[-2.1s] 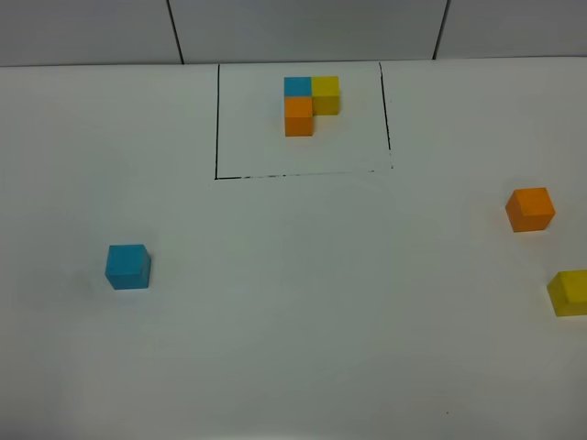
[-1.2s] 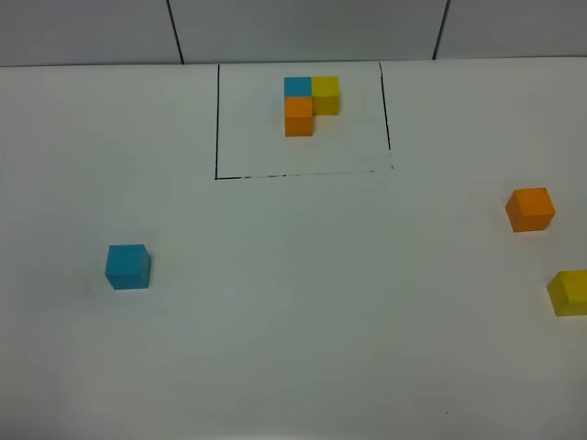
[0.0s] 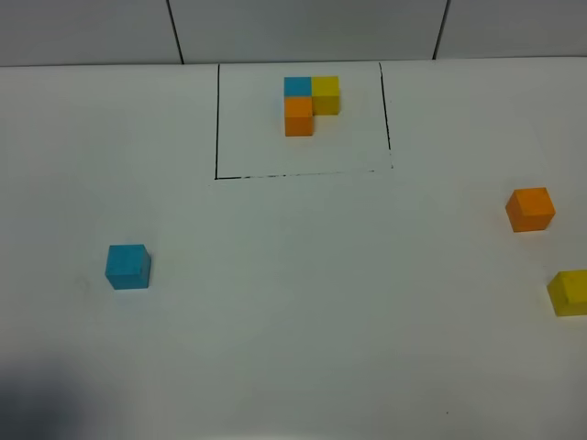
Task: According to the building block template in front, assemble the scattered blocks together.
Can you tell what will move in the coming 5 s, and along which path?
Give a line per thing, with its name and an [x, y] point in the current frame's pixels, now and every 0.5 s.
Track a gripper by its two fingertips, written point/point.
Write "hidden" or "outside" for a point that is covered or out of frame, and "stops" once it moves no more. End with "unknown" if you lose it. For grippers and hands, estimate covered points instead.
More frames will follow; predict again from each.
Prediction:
blue cube: [128, 267] [128, 267] [128, 267] [128, 267] [128, 267] [128, 267] [128, 264] [129, 246] [159, 204] [223, 188] [275, 178]
left gripper: outside [44, 274]/[0, 282] [95, 263]/[16, 269] [144, 261]/[52, 265] [158, 270]/[80, 273] [151, 276]/[95, 278] [146, 277]/[105, 279] [147, 259]/[105, 259] [174, 218]/[135, 212] [232, 203]/[206, 187] [280, 194]/[264, 170]

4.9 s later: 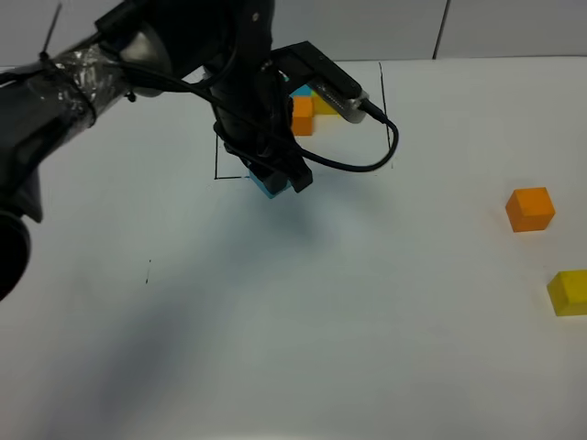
blue cube: [271, 176] [287, 183] [302, 190] [317, 198] [321, 204] [324, 210] stops
left gripper: [277, 192]/[260, 169] [289, 202]/[278, 175] [301, 213]/[296, 182] [312, 223]/[314, 189] [315, 230]/[317, 194] [317, 235]/[319, 199] [316, 237]/[318, 201] [317, 238]/[318, 195] [317, 232]/[314, 168] [307, 171]/[284, 115] [227, 104]/[186, 58]

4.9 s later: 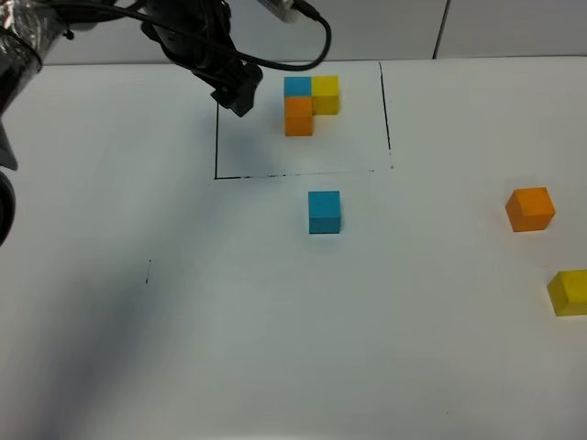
left gripper: [243, 114]/[206, 66] [144, 60]/[80, 22] [33, 94]/[11, 74] outside outside outside outside outside outside outside outside

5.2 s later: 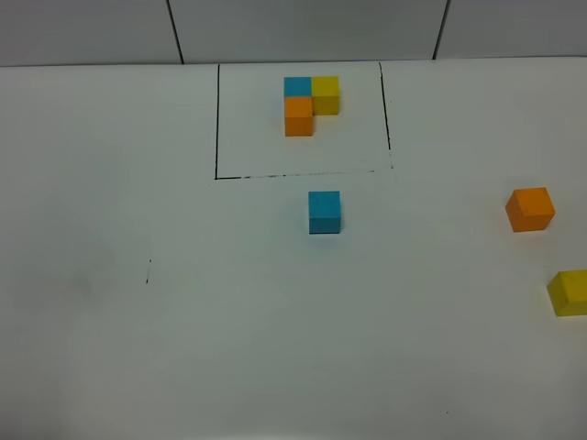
orange cube: [530, 210] [530, 210] [530, 210] [530, 210] [530, 210] [530, 210] [530, 210] [530, 210] [529, 205] [493, 207] [412, 237]
right gripper: outside outside [515, 225]/[585, 216] [496, 209]/[582, 200] [500, 216]/[579, 209] [499, 217]/[575, 210] [496, 216]/[565, 210] [505, 215]/[559, 209] [511, 208]/[554, 202] [473, 209]/[518, 205] [390, 238]/[434, 237]

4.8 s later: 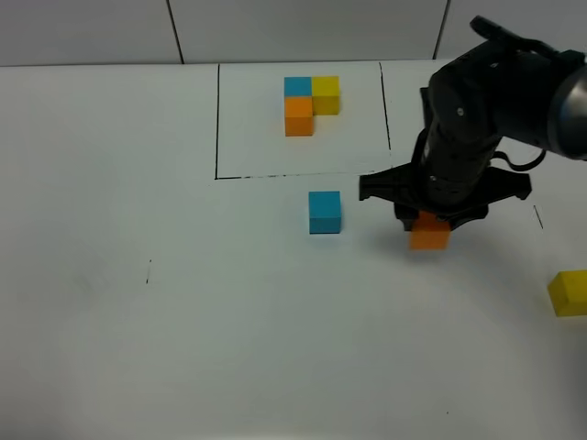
orange cube: [430, 228] [375, 254] [349, 260] [332, 256] [324, 255] [326, 249] [323, 248] [325, 245] [327, 243] stops
right gripper: [408, 229]/[452, 228] [354, 256]/[396, 254] [328, 261]/[369, 260] [312, 258]/[352, 256] [303, 258]/[343, 256] [306, 253]/[345, 252] [303, 251]/[343, 250] [304, 249]/[344, 248] [306, 246]/[346, 245] stops

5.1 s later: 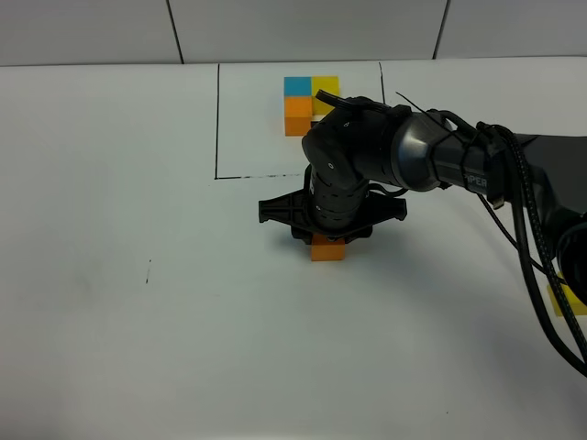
right gripper: [307, 244]/[347, 242] [303, 246]/[350, 245] [285, 244]/[365, 241] [293, 231]/[382, 220] [407, 243]/[503, 231] [458, 261]/[543, 250] [493, 278]/[563, 269] [528, 295]/[583, 287] [533, 311]/[585, 302] [535, 305]/[585, 298] [531, 311]/[585, 302]

